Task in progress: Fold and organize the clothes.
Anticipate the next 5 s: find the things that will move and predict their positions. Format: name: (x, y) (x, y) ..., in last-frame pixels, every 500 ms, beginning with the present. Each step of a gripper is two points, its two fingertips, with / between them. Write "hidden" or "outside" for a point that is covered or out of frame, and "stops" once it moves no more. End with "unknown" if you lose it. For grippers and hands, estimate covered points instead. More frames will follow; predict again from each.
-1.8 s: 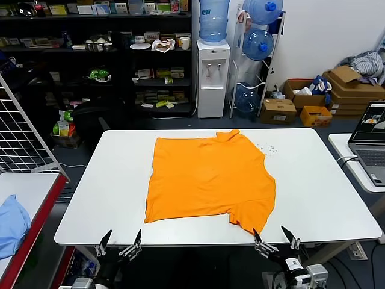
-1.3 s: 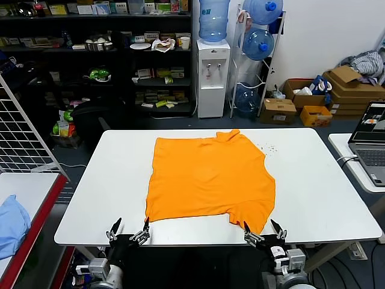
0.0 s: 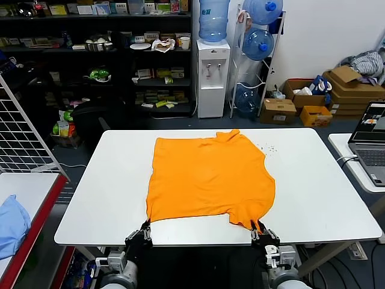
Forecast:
orange T-shirt: (211, 179) (210, 182) (211, 188) (210, 181) (209, 173) (210, 173) (210, 173) (210, 173) (210, 173) (210, 176) (210, 181)
robot's left gripper: (150, 220)/(151, 220) (145, 223)/(147, 223) (142, 225)/(144, 225) (143, 201)/(145, 201) (147, 183)/(149, 183) (145, 178)/(151, 178) (136, 190)/(156, 190) (138, 200)/(159, 200) (139, 201)/(160, 200) (147, 201)/(158, 201) (149, 201)/(150, 201)
robot's right gripper: (255, 216)/(251, 216) (261, 222)/(258, 222) (265, 219)/(263, 219) (264, 185)/(262, 185) (258, 168)/(257, 168) (257, 165)/(248, 165) (274, 170)/(252, 171) (278, 186)/(256, 188) (278, 192)/(257, 193) (272, 193)/(263, 193) (270, 192)/(268, 193)

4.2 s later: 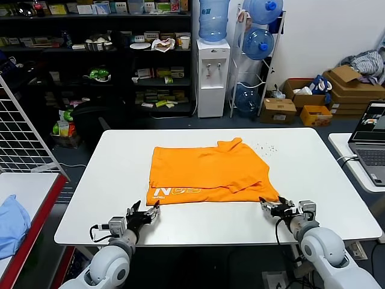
orange T-shirt: (210, 173) (210, 178) (209, 183) (211, 192) (214, 200) stops
robot's left gripper: (141, 201)/(159, 201) (149, 201)/(155, 201) (147, 202)/(148, 202) (146, 223)/(148, 223) (138, 221)/(149, 221) (137, 190)/(159, 190) (147, 163)/(165, 163) (147, 164)/(165, 163) (151, 167)/(164, 167) (157, 168)/(159, 168) (154, 165)/(155, 165)
robot's right gripper: (275, 193)/(259, 193) (270, 192)/(266, 192) (271, 196)/(269, 196) (282, 217)/(280, 217) (293, 206)/(279, 207) (286, 162)/(263, 161) (263, 151)/(244, 148) (251, 152)/(233, 149) (242, 155)/(233, 154) (239, 155)/(238, 154) (246, 149)/(245, 149)

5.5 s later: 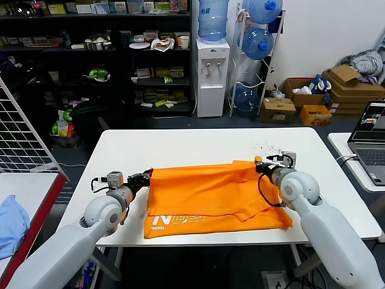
orange T-shirt: (216, 200) (218, 205) (221, 210) (221, 211) (221, 211) (221, 211) (212, 210) (190, 207) (167, 204) (147, 202) (127, 200)
robot's left gripper: (152, 168)/(153, 168) (152, 181)/(153, 181) (158, 198)/(159, 198) (148, 200)/(161, 201) (143, 206)/(164, 207) (147, 211)/(164, 211) (154, 209)/(159, 209) (147, 201)/(148, 201) (103, 185)/(105, 185) (60, 173)/(63, 173) (51, 172)/(54, 172)
robot's right gripper: (258, 159)/(256, 159) (263, 169)/(261, 169) (265, 180)/(262, 180) (274, 183)/(257, 183) (279, 185)/(255, 185) (278, 186)/(255, 186) (277, 184)/(253, 184) (277, 183)/(254, 182) (275, 183)/(252, 182) (271, 182)/(248, 182) (274, 184)/(251, 184)

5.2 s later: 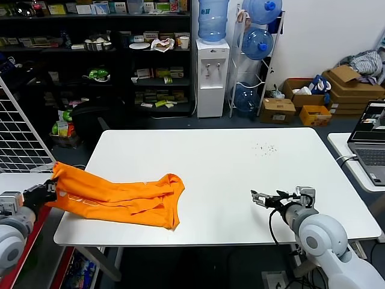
orange T-shirt: (119, 199) (138, 201) (146, 201) (147, 202) (147, 202) (147, 202) (147, 202) (147, 202) (148, 202) (144, 199) (128, 195)
robot's left gripper: (55, 175)/(57, 175) (113, 182)/(115, 182) (150, 182)/(152, 182) (157, 181)/(166, 180) (134, 181)/(155, 180) (118, 187)/(137, 188) (108, 192)/(126, 194) (117, 196)/(128, 197) (122, 192)/(124, 192) (122, 185)/(123, 185) (98, 175)/(99, 176)
robot's right gripper: (275, 186)/(252, 186) (281, 194)/(257, 192) (286, 200)/(261, 197) (287, 201)/(262, 198) (283, 200)/(259, 198) (286, 201)/(262, 199) (286, 202)/(262, 199) (287, 203)/(263, 200) (287, 202)/(263, 200) (281, 198)/(257, 196) (273, 186)/(250, 186)

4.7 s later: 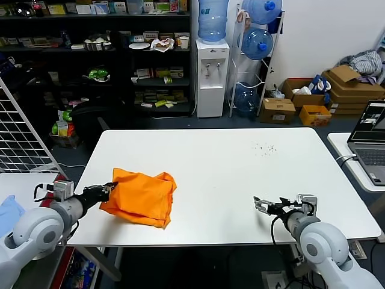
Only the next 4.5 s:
orange T-shirt: (141, 197) (120, 193) (99, 188) (120, 186) (189, 181) (221, 178) (229, 182) stops
robot's left gripper: (116, 181)/(118, 181) (86, 171)/(87, 171) (73, 166)/(75, 166) (128, 170)/(130, 169) (217, 167)/(218, 167) (243, 160)/(245, 160) (243, 156)/(253, 155) (190, 152)/(210, 149) (130, 163)/(152, 165) (115, 191)/(140, 196)
robot's right gripper: (278, 193)/(254, 192) (271, 183)/(248, 182) (271, 182)/(248, 181) (279, 190)/(256, 188) (290, 195)/(266, 191) (291, 196)/(266, 192) (289, 184)/(264, 184) (293, 173)/(267, 175) (306, 178)/(279, 180) (315, 189)/(287, 191)

